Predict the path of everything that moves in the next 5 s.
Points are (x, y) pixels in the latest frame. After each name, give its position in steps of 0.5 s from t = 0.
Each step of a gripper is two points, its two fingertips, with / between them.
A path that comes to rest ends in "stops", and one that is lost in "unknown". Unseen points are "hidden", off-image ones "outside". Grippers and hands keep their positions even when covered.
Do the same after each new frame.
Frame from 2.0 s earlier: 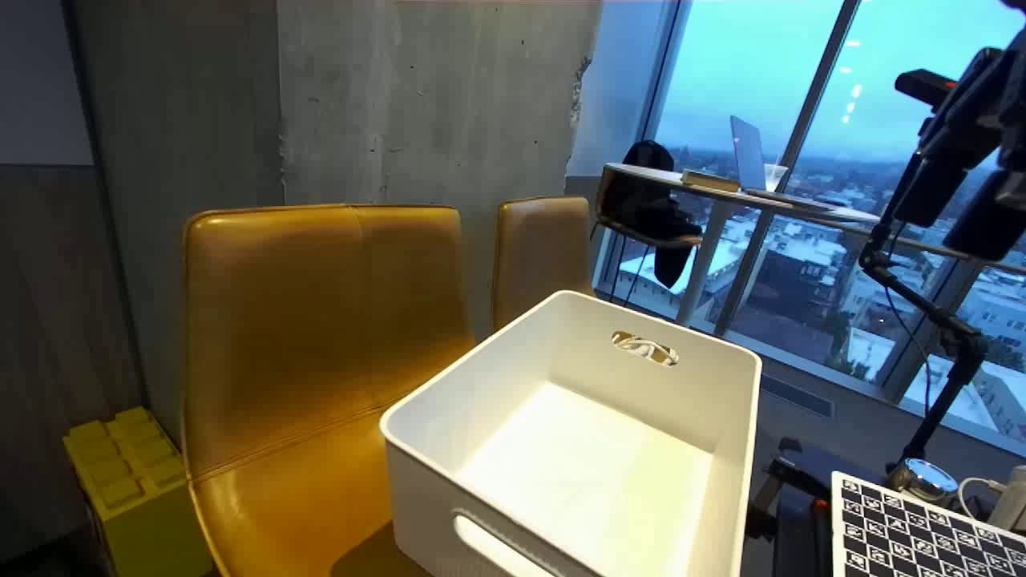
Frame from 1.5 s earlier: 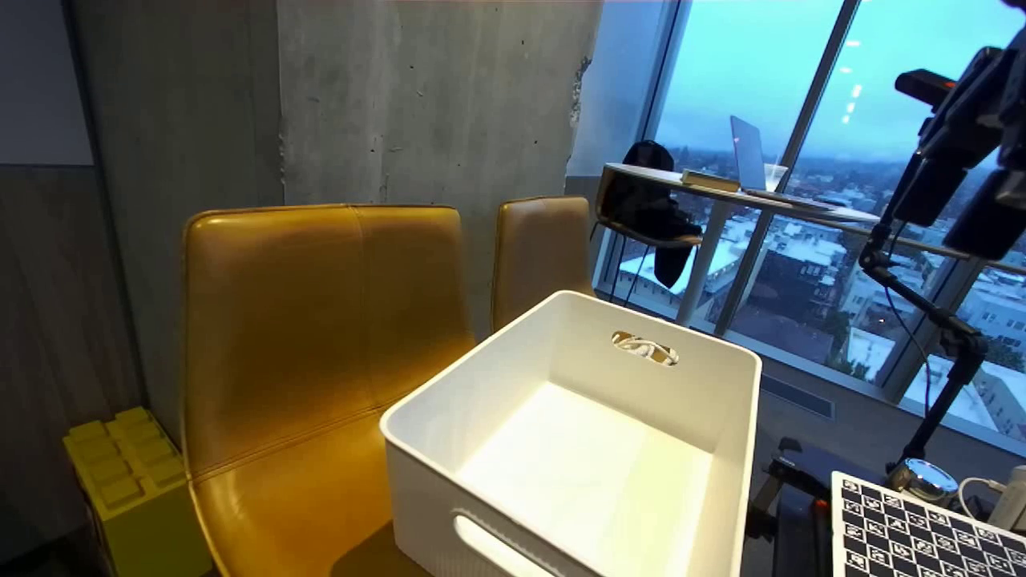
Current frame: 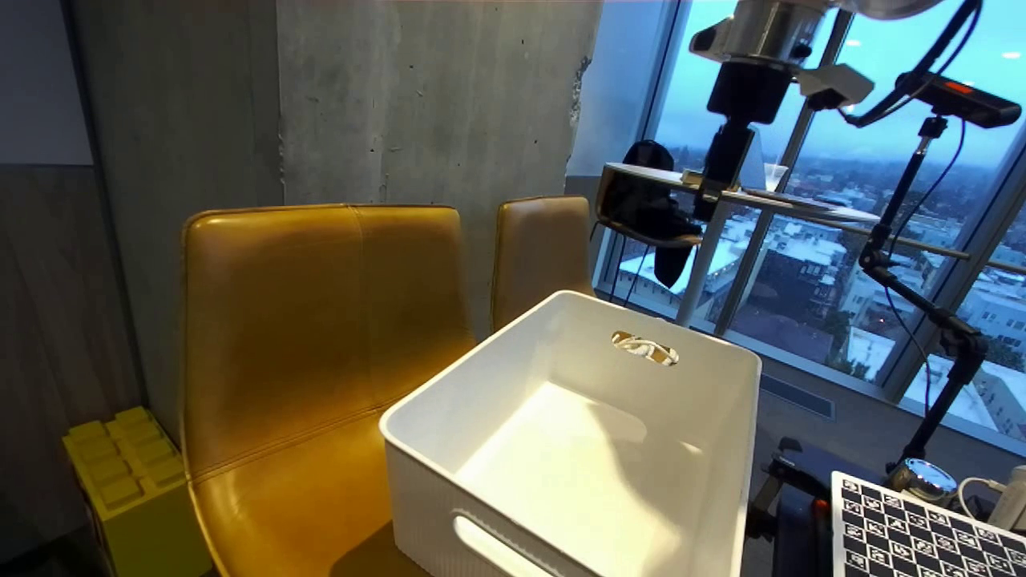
thick cream rope with taped ends: (638, 348) (638, 348) (638, 348) (638, 348) (638, 348) (638, 348) (637, 346) (629, 331) (621, 316) (617, 281) (620, 183)
gripper: (701, 207)/(701, 220) (662, 243)/(670, 261) (648, 263)/(662, 286) (635, 294)/(651, 322) (619, 325)/(636, 355) (610, 342)/(625, 369) (608, 352)/(614, 362) (605, 346)/(607, 349) (605, 315)/(607, 319) (623, 237)/(624, 241) (648, 101)/(648, 104)

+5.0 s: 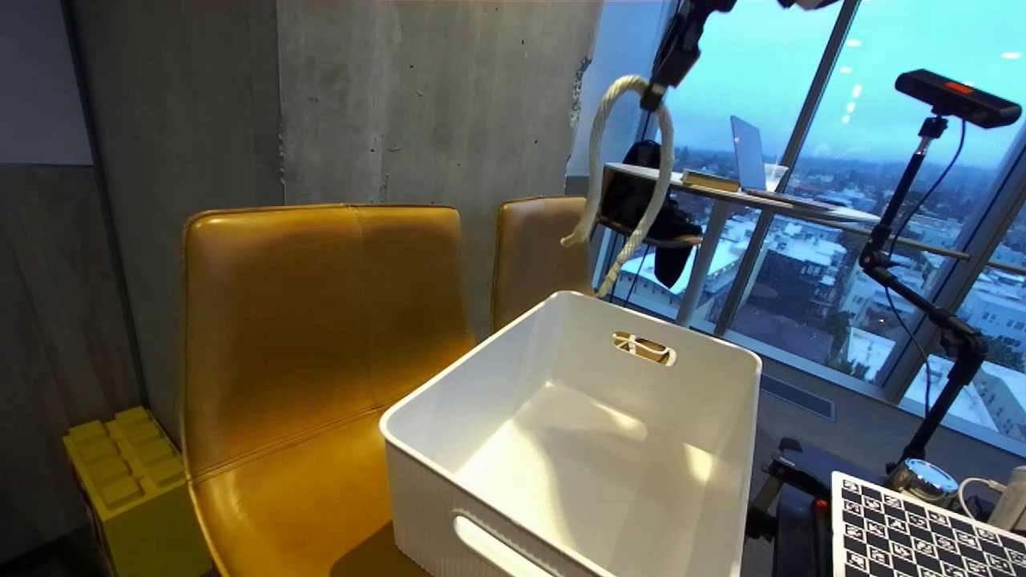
thick cream rope with taped ends: (620, 183) (631, 59) (628, 104) (624, 160) (620, 216) (562, 481) (558, 477) stops
gripper: (648, 101)/(648, 104) outside outside (689, 68)/(691, 70) (663, 113)/(664, 116) (669, 161)/(671, 176) (699, 172)/(709, 200) (721, 207)/(734, 232) (690, 246)/(708, 272) (676, 291)/(701, 319) (668, 329)/(698, 357)

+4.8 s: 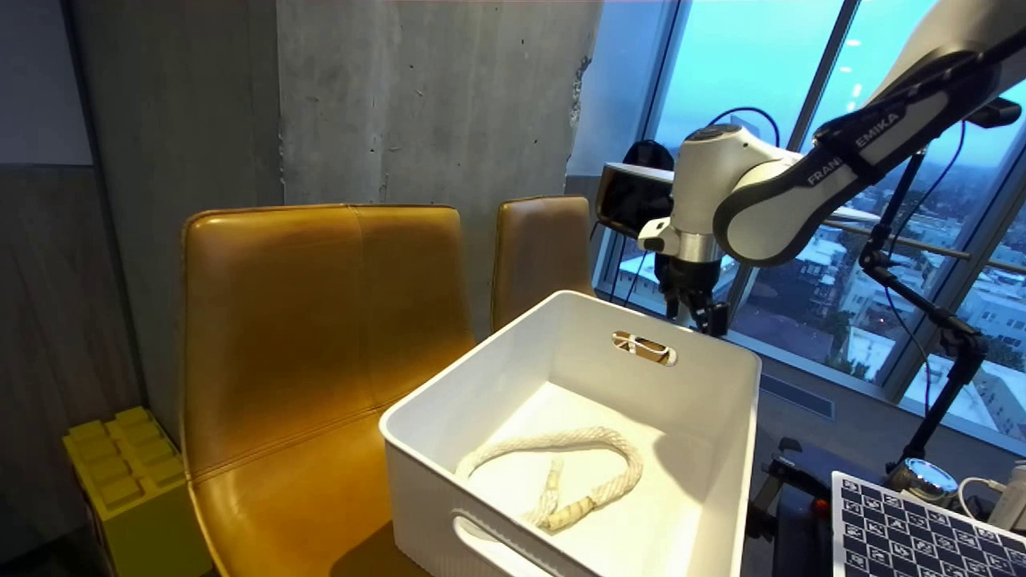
white braided rope with frayed ends: (648, 349) (648, 349) (646, 349) (643, 349) (643, 349) (629, 305) (612, 253) (596, 198) (606, 119) (678, 93) (731, 125)
gripper: (673, 317)/(702, 345) (660, 346)/(690, 374) (645, 361)/(673, 389) (648, 366)/(661, 382) (655, 372)/(658, 375) (651, 360)/(653, 363) (620, 275)/(622, 278) (607, 160)/(607, 164) outside outside outside

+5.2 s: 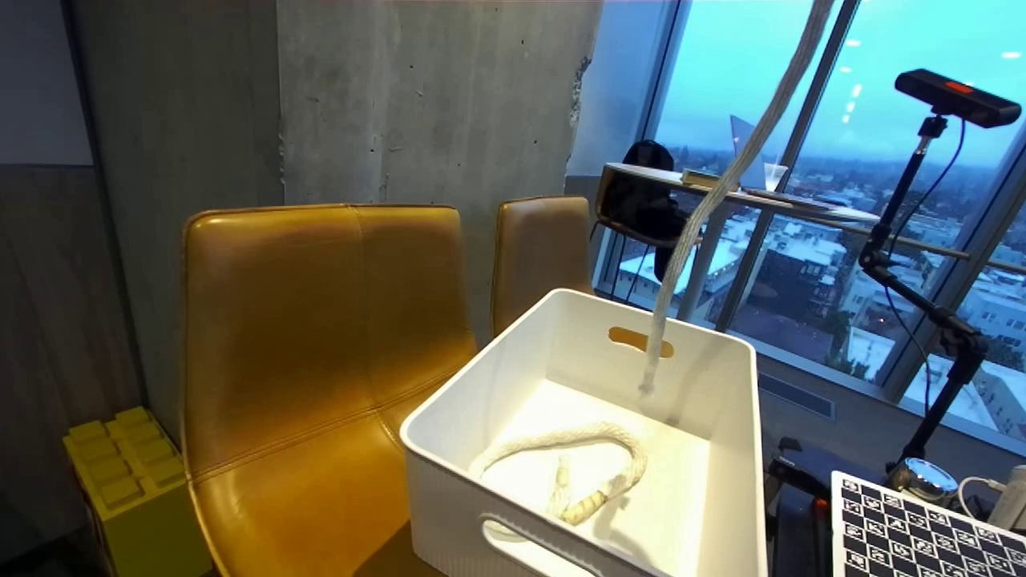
white plastic bin: (585, 444) (585, 444) (585, 444) (585, 444) (585, 444) (585, 444) (585, 444) (585, 444) (584, 449) (573, 457) (552, 452)
thick cream rope with taped ends: (564, 468) (564, 468) (564, 468) (564, 468) (564, 468) (564, 468) (564, 468) (564, 469) (559, 478) (540, 498) (525, 490)
white braided rope with frayed ends: (733, 152) (703, 209) (662, 226) (593, 457) (593, 458) (593, 458) (593, 458) (593, 459) (589, 466) (574, 483) (560, 478)
gripper: outside (738, 51)/(741, 51) (711, 130)/(714, 132) (718, 179)/(732, 192) (747, 241)/(759, 264) (754, 287)/(757, 312) (724, 306)/(721, 333) (706, 340)/(703, 358) (706, 365)/(705, 368) (704, 364)/(703, 366) (687, 356)/(686, 358)

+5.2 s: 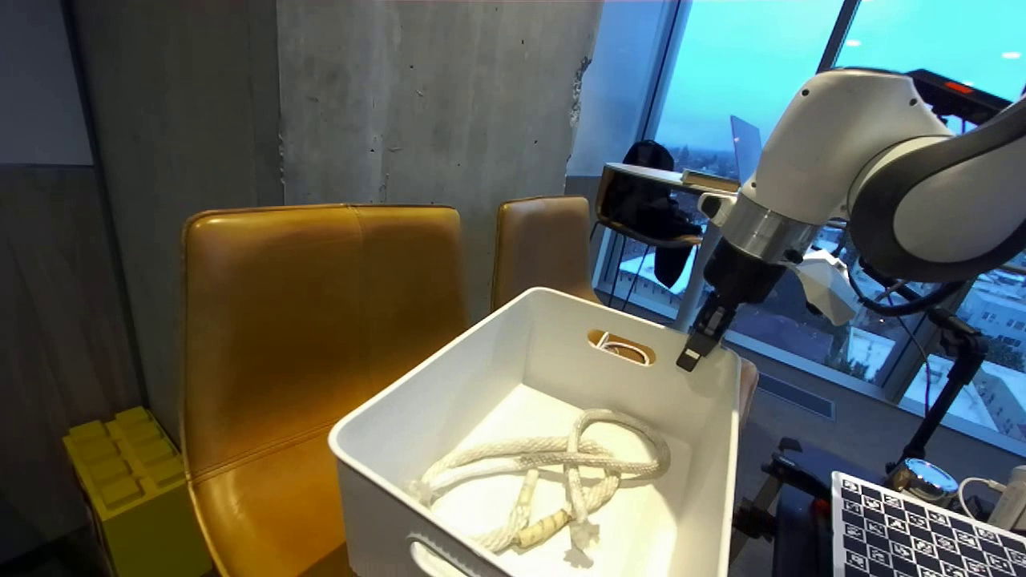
white plastic bin: (543, 450) (510, 443) (463, 439) (454, 439) stops
thick cream rope with taped ends: (519, 487) (492, 480) (454, 476) stops
white braided rope with frayed ends: (555, 476) (529, 469) (492, 466) (485, 466) stops
gripper: (684, 363)/(684, 365) (665, 363)/(664, 365) (633, 361)/(631, 364) (621, 344)/(605, 364) (650, 255)/(627, 278) (704, 280)/(687, 298) (708, 323)/(696, 343) (693, 361)/(689, 387) (671, 378)/(670, 409) (671, 393)/(670, 419) (675, 397)/(675, 404)

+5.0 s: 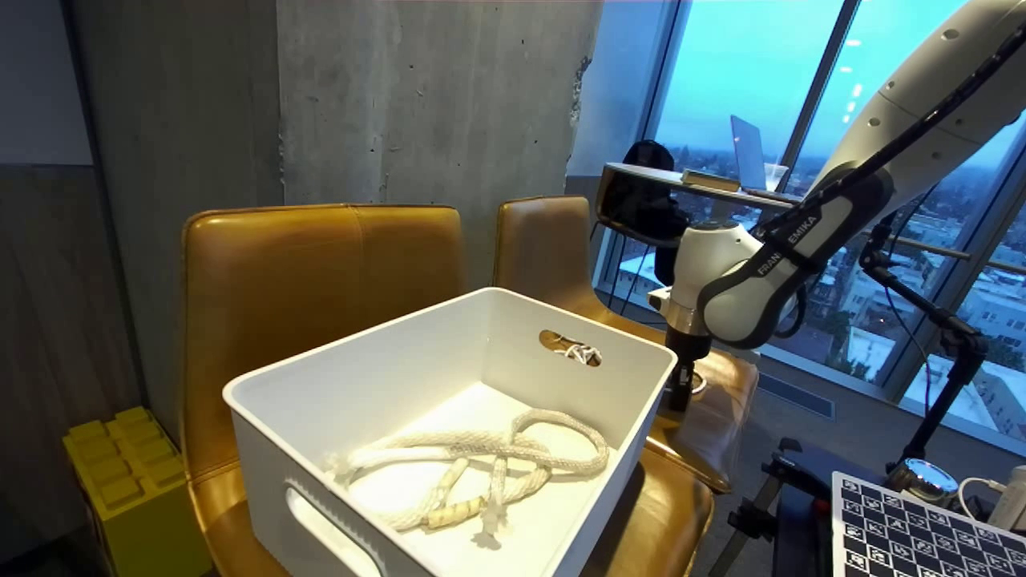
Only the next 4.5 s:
gripper: (675, 397)/(675, 404) (678, 387)/(678, 387) (678, 373)/(677, 380) (688, 389)/(688, 396) (685, 388)/(687, 417) (664, 403)/(666, 440) (659, 410)/(660, 436) (660, 411)/(660, 416) stops

